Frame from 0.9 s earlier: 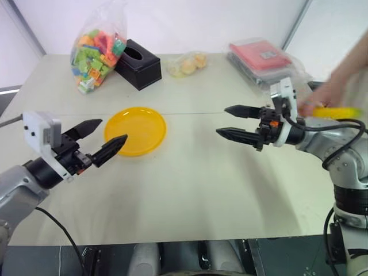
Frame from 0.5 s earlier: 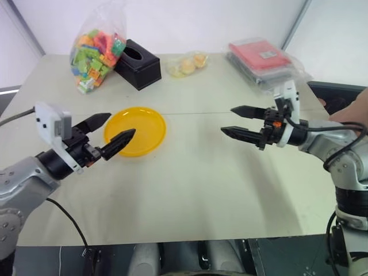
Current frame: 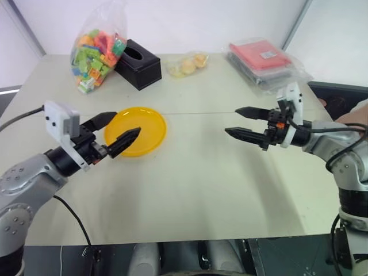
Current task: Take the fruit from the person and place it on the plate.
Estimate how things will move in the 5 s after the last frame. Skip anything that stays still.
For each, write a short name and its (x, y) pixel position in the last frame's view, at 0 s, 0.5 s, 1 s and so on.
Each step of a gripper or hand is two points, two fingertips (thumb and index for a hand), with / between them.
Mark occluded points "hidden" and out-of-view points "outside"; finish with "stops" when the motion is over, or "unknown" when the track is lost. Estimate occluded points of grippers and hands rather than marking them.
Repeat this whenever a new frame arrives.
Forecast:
yellow banana: hidden hidden (244, 69) (222, 63) (214, 64) (215, 65) (195, 74) (170, 86) (144, 100) (146, 112) (142, 119)
left gripper: (117, 113)/(141, 128) (120, 111)/(143, 126) (121, 110)/(144, 125) (121, 108)/(145, 124) (124, 109)/(147, 125) (120, 110)/(144, 126) (110, 113)/(136, 128) (100, 116)/(128, 130) (91, 123)/(120, 135) (72, 134)/(105, 143) (71, 137)/(105, 144)
right gripper: (235, 111)/(225, 129) (241, 109)/(230, 127) (243, 110)/(231, 128) (242, 88)/(227, 96) (224, 82)/(213, 84) (209, 80)/(201, 80) (189, 92)/(182, 92) (166, 108)/(159, 108) (142, 121)/(135, 123) (146, 130)/(139, 133) (146, 129)/(134, 134)
hand on the left: outside outside (253, 62)/(237, 56) (231, 58)/(212, 55) (223, 58)/(204, 56) (224, 58)/(204, 56) (263, 80)/(238, 77) (311, 108)/(280, 105) (343, 131)/(306, 122) (340, 130)/(302, 121) (339, 130)/(300, 120)

